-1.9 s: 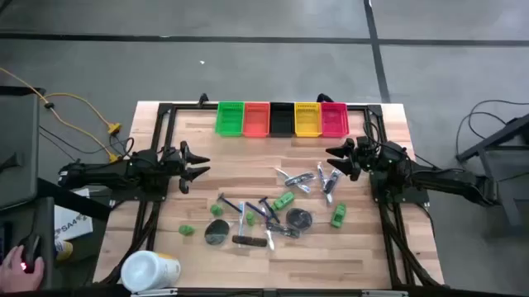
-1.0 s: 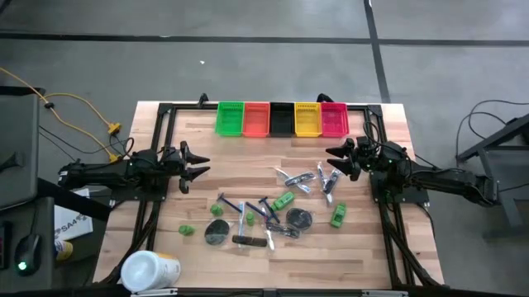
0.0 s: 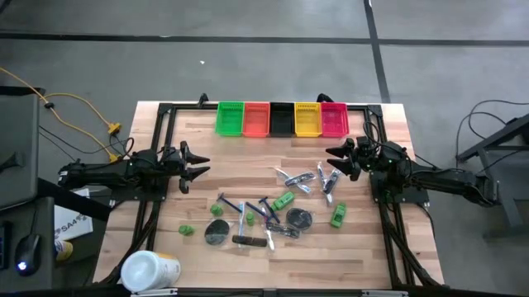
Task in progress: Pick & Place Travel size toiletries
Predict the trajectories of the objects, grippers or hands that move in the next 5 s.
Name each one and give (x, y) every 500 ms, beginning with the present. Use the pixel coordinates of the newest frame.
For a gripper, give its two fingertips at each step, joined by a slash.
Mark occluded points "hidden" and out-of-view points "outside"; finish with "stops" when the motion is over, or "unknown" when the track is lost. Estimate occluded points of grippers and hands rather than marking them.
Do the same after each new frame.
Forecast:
robot's right gripper: (326, 160)/(325, 151) (328, 179)/(324, 171) (327, 165)/(324, 157) (328, 165)/(325, 152) (326, 162)/(330, 149) (331, 168)/(341, 162) (333, 171)/(346, 171) (332, 177)/(343, 180) (329, 180)/(339, 185) (324, 177)/(334, 183) (327, 178)/(332, 181)

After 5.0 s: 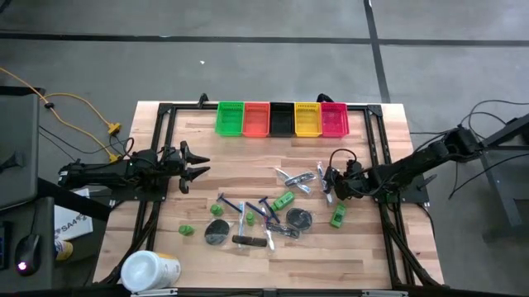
dark comb in shiny wrapper: (329, 180) (330, 167) (330, 154) (336, 130) (332, 115) (330, 110) (331, 118) stops
robot's right gripper: (327, 178)/(332, 181) (329, 179)/(329, 179) (327, 168)/(327, 168) (334, 128)/(334, 128) (341, 105)/(341, 105) (331, 107)/(332, 107) (334, 115)/(336, 113) (331, 120)/(337, 117) (320, 129)/(324, 124) (313, 167)/(314, 160) (311, 177)/(311, 171)

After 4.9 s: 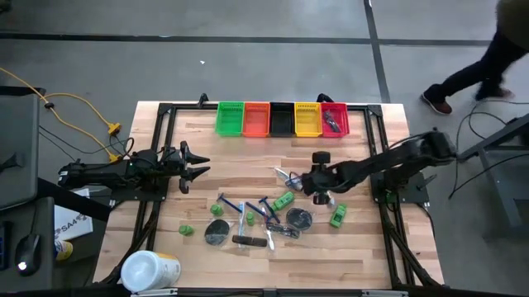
dark comb in shiny wrapper: (299, 178) (299, 178) (299, 178) (299, 178) (299, 178) (299, 178) (300, 178) (299, 166) (303, 139) (329, 118) (331, 120)
robot's right gripper: (311, 180)/(311, 173) (311, 179)/(311, 172) (311, 181)/(310, 175) (308, 182)/(306, 175) (306, 182)/(304, 172) (302, 178)/(300, 168) (301, 177)/(300, 173) (298, 170)/(298, 170) (310, 134)/(310, 134) (330, 114)/(330, 114) (334, 114)/(335, 114)

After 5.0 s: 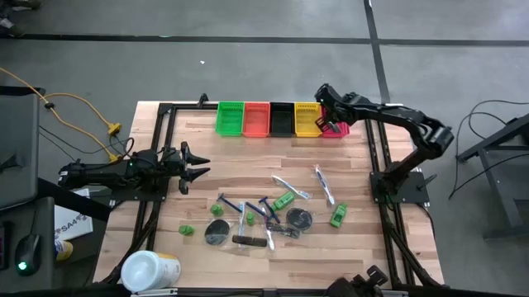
robot's right gripper: (334, 114)/(335, 114) (338, 119)/(339, 118) (335, 121)/(339, 118) (332, 122)/(336, 119) (323, 149)/(328, 146) (323, 189)/(328, 185) (312, 215)/(317, 213) (309, 219)/(320, 217) (306, 221)/(316, 220) (301, 219)/(311, 219) (300, 221)/(306, 221)

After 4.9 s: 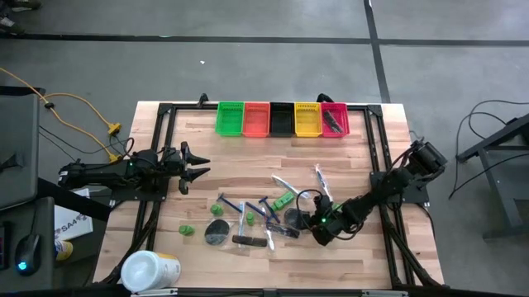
round black wrapped disc: (297, 219) (296, 218) (295, 205) (301, 160) (308, 124) (309, 115) (308, 118) stops
robot's left gripper: (210, 162)/(210, 170) (210, 162)/(210, 170) (210, 162)/(210, 170) (210, 162)/(210, 170) (210, 162)/(210, 170) (210, 162)/(210, 170) (210, 162)/(210, 170) (210, 162)/(210, 170) (210, 162)/(210, 169) (211, 164)/(211, 171) (222, 175)/(222, 183)
robot's right gripper: (299, 221)/(307, 220) (302, 222)/(304, 222) (300, 210)/(301, 209) (304, 160)/(305, 159) (315, 121)/(316, 120) (311, 117)/(312, 116) (306, 120)/(311, 116) (307, 124)/(314, 118) (308, 142)/(313, 135) (310, 154)/(314, 147) (317, 154)/(321, 146)

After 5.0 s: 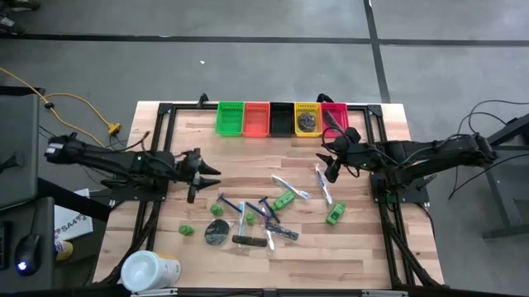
robot's left gripper: (222, 175)/(222, 183) (228, 201)/(227, 210) (232, 223)/(231, 231) (232, 232)/(231, 240) (233, 246)/(230, 254) (237, 238)/(234, 245) (236, 237)/(234, 244) (237, 236)/(234, 242) stops

